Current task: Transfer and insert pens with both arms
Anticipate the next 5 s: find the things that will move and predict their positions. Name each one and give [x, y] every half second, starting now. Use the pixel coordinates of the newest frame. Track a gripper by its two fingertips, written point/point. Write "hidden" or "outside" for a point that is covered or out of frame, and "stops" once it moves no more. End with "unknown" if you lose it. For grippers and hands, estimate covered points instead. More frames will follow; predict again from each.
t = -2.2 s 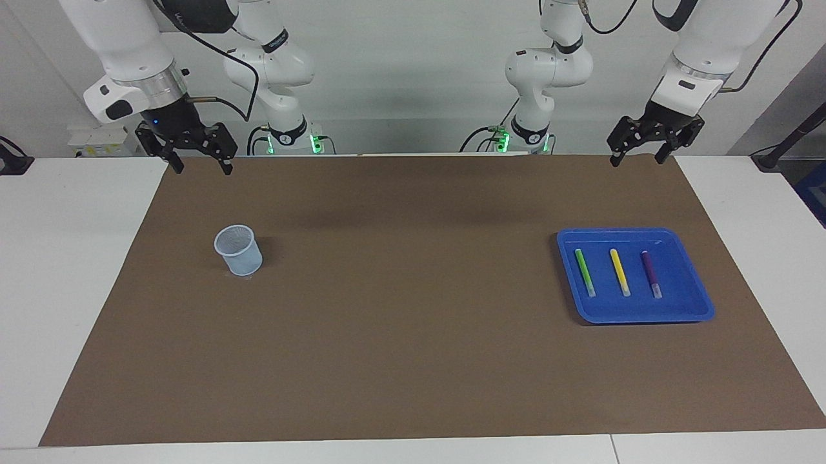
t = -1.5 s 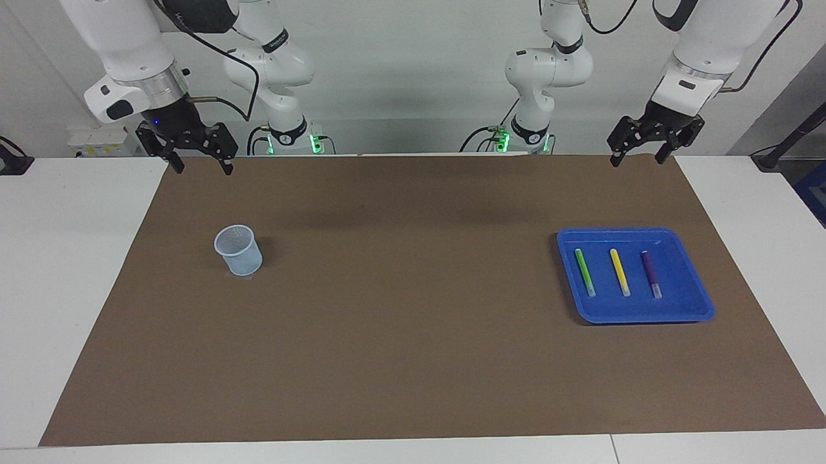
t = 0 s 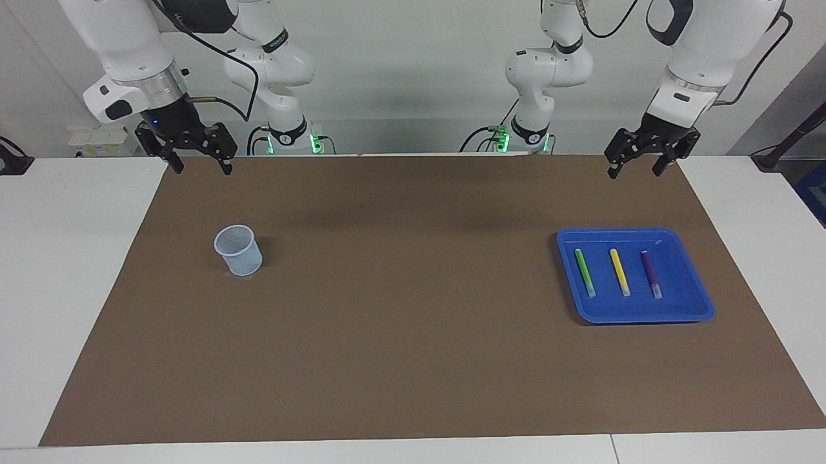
robot's left gripper: [614, 175]/[656, 172] [604, 201]/[643, 198] [593, 232]/[630, 229] [589, 254]/[625, 252] [582, 275]/[617, 273] [586, 285]/[617, 284] [585, 289]/[614, 288] [584, 292]/[605, 292] [590, 293]/[596, 293] [590, 292]/[596, 292] [596, 281]/[602, 281]
robot's right gripper: [183, 170]/[227, 172] [182, 170]/[227, 172] [182, 164]/[228, 165] [198, 154]/[241, 151] [205, 159]/[248, 153] [222, 168]/[265, 157] [245, 192]/[287, 179] [270, 191]/[310, 179] [314, 187]/[346, 181] [372, 178]/[401, 177] [396, 185]/[425, 184]

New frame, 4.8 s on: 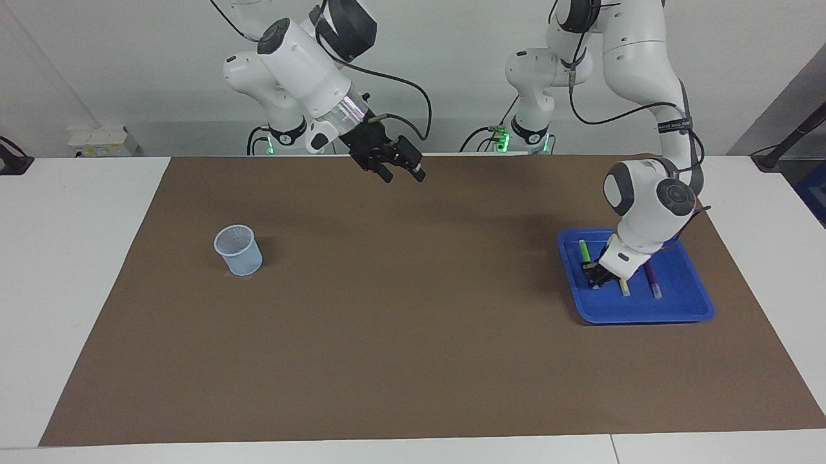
green pen: [589, 264] [591, 245] [572, 232] [546, 224] [526, 214] [510, 206] [508, 205] [506, 204] stops
robot's left gripper: [592, 285]/[598, 285] [602, 268]/[608, 267] [582, 247]/[585, 244] [555, 240]/[555, 235] [541, 230]/[541, 224] [524, 222]/[523, 217] [523, 221]/[522, 215] [520, 219]/[519, 214] stops
robot's right gripper: [393, 181]/[422, 179] [402, 187]/[432, 187] [404, 186]/[432, 187] [416, 181]/[445, 180] [442, 179]/[471, 175] [468, 190]/[499, 184] [470, 190]/[500, 184] [476, 194]/[501, 189] [483, 204]/[502, 201] [489, 199]/[508, 195] [491, 201]/[506, 199]

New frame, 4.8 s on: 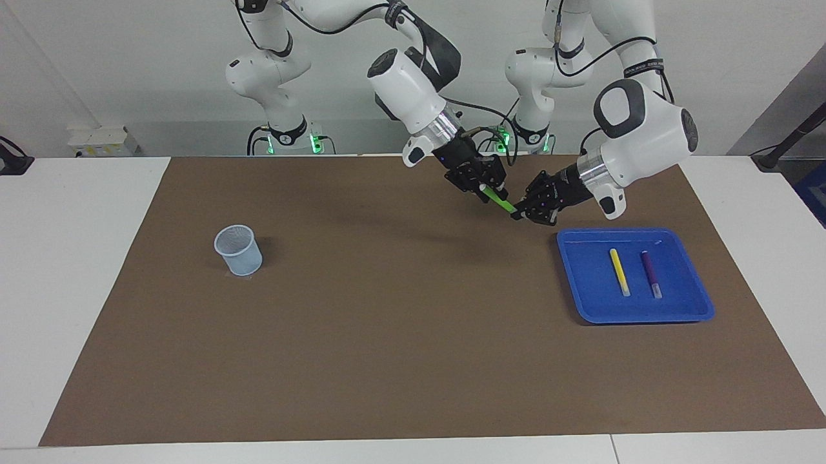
green pen: [501, 201] [501, 201] [501, 202] [486, 208] [406, 219] [316, 220] [256, 216] [231, 227] [233, 244] [241, 256] [240, 256]
robot's left gripper: [515, 218]/[515, 212] [515, 218]/[515, 212] [515, 218]/[515, 212] [518, 226]/[517, 200] [521, 216]/[536, 198] [556, 208]/[587, 209] [591, 220]/[627, 224] [612, 228]/[651, 232] [614, 229]/[653, 232] [618, 232]/[658, 238] [625, 242]/[664, 246]
robot's right gripper: [490, 201]/[507, 198] [495, 202]/[502, 200] [495, 202]/[501, 201] [486, 208]/[493, 207] [415, 231]/[422, 229] [318, 231]/[325, 228] [257, 217]/[264, 214] [227, 235]/[234, 231] [233, 250]/[240, 245] [226, 252]/[248, 239] [243, 227]/[268, 216]

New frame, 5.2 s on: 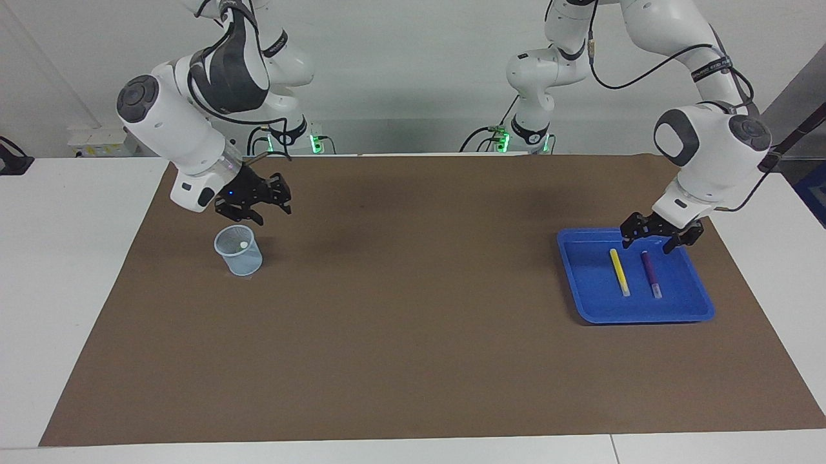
yellow pen: [619, 272] [619, 272] [619, 272] [621, 272] [620, 270] [610, 258] [600, 246] [581, 233] [541, 218] [532, 209] [514, 203]
robot's left gripper: [628, 245]/[665, 250] [620, 265]/[657, 269] [612, 273]/[646, 277] [612, 276]/[636, 279] [621, 281]/[627, 281] [620, 279]/[626, 279] [616, 263]/[622, 262] [581, 242]/[585, 239] [544, 229]/[545, 225] [536, 219]/[536, 214] [513, 212]/[512, 207]
robot's right gripper: [263, 223]/[287, 213] [329, 215]/[352, 211] [394, 205]/[415, 206] [421, 199]/[441, 201] [440, 192]/[459, 194] [444, 192]/[464, 195] [445, 190]/[467, 193] [445, 195]/[468, 196] [445, 194]/[469, 194] [460, 189]/[485, 186] [468, 188]/[494, 184]

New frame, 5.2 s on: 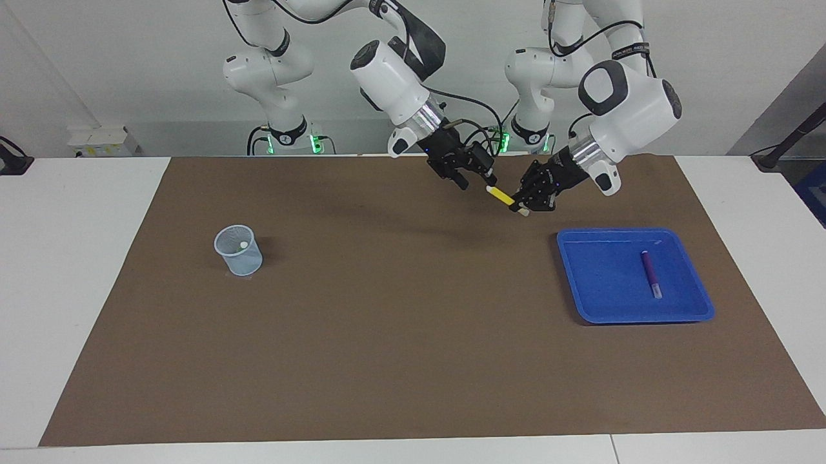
yellow pen: [507, 201] [505, 200] [505, 200] [505, 199] [504, 198] [503, 198] [489, 204] [437, 213] [353, 201] [283, 190] [242, 202]
robot's left gripper: [513, 210]/[512, 205] [510, 209]/[509, 204] [510, 209]/[509, 203] [510, 208]/[509, 203] [509, 207]/[508, 202] [508, 207]/[507, 201] [509, 208]/[506, 196] [521, 207]/[526, 187] [555, 202]/[581, 199] [588, 197]/[622, 203] [620, 196]/[659, 204]
robot's right gripper: [469, 188]/[495, 184] [481, 189]/[507, 183] [486, 192]/[504, 189] [485, 196]/[500, 194] [489, 196]/[498, 194] [491, 196]/[496, 195] [482, 203]/[487, 202] [429, 224]/[436, 222] [356, 209]/[363, 206] [268, 198]/[275, 194] [250, 211]/[256, 206]

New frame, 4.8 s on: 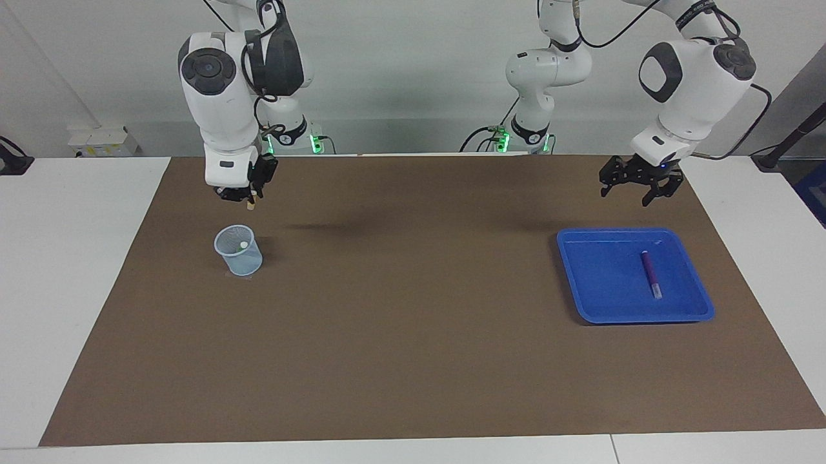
yellow pen: [246, 192] [238, 213] [240, 226] [246, 231] [241, 249] stops
purple pen: [650, 275] [650, 275] [650, 275] [650, 275] [650, 275] [650, 275] [649, 274] [648, 272] [648, 264] [639, 238] [623, 226]
robot's left gripper: [605, 195]/[643, 203] [633, 205]/[673, 214] [638, 234]/[674, 241] [637, 253]/[671, 261] [632, 264]/[665, 272] [632, 270]/[660, 276] [644, 274]/[654, 276] [645, 274]/[654, 276] [643, 264]/[652, 266] [637, 238]/[645, 238] [605, 226]/[610, 223]
robot's right gripper: [252, 202]/[259, 197] [242, 219]/[248, 214] [245, 226]/[250, 221] [251, 226]/[258, 220] [249, 230]/[270, 211] [265, 226]/[289, 211] [279, 222]/[304, 211] [290, 218]/[315, 211] [311, 210]/[334, 208] [327, 207]/[348, 208] [334, 204]/[357, 207]

